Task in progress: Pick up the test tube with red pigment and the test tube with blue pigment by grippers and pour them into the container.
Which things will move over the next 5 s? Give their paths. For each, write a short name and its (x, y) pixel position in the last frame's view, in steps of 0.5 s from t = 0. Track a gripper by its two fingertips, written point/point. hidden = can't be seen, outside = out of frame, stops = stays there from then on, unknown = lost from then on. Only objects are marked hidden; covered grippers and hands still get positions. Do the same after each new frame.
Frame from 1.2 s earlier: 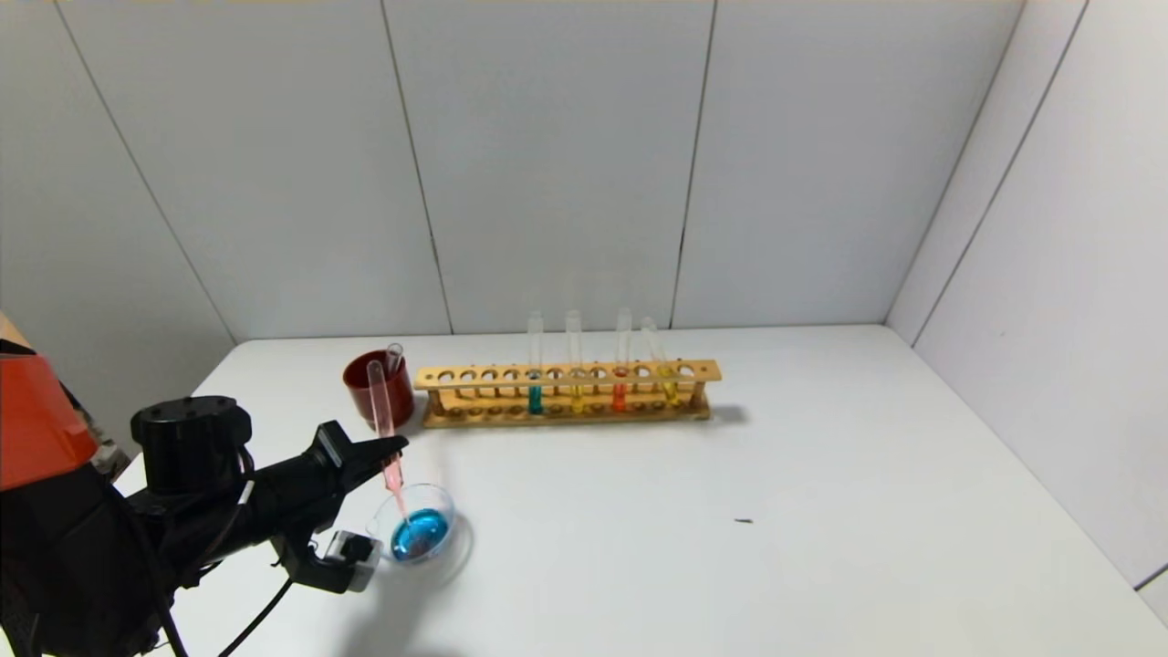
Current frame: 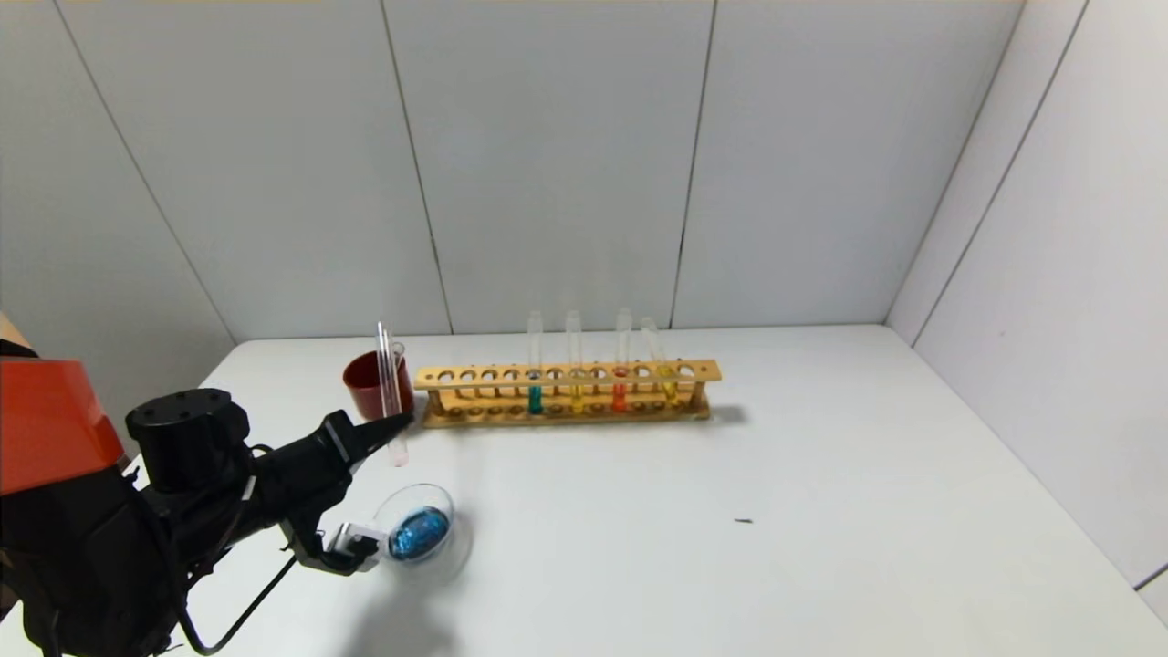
clear test tube with red pigment: (391, 394) (370, 365) (352, 339) hidden hidden (320, 317) (351, 343) (367, 357) (363, 367) (355, 373) (352, 374)
robot's left gripper: (408, 427)/(404, 433) (406, 427)/(402, 433) (356, 341)/(355, 350) (261, 265)/(271, 276) (289, 255)/(304, 259) (335, 285)/(347, 288) (363, 307)/(375, 309) (373, 318)/(386, 321) (357, 318)/(408, 327) (346, 294)/(419, 307) (340, 245)/(428, 274)

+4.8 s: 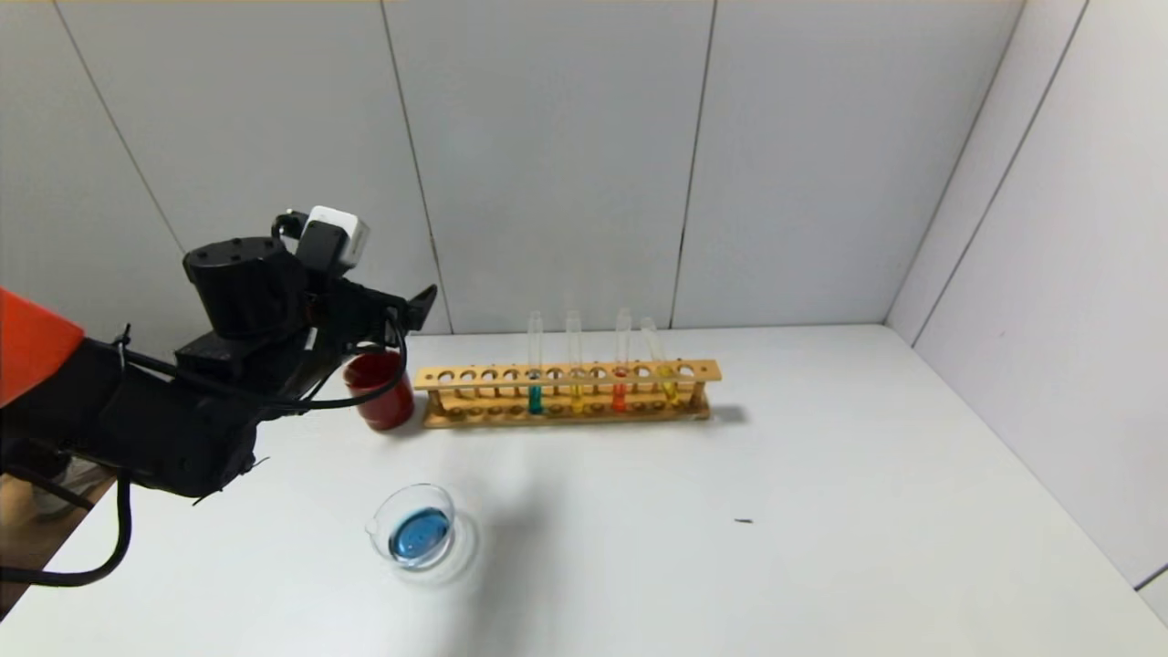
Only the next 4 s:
robot's left gripper: (355, 268)/(434, 290) (238, 227)/(355, 262) outside/(67, 384) outside outside outside outside outside outside

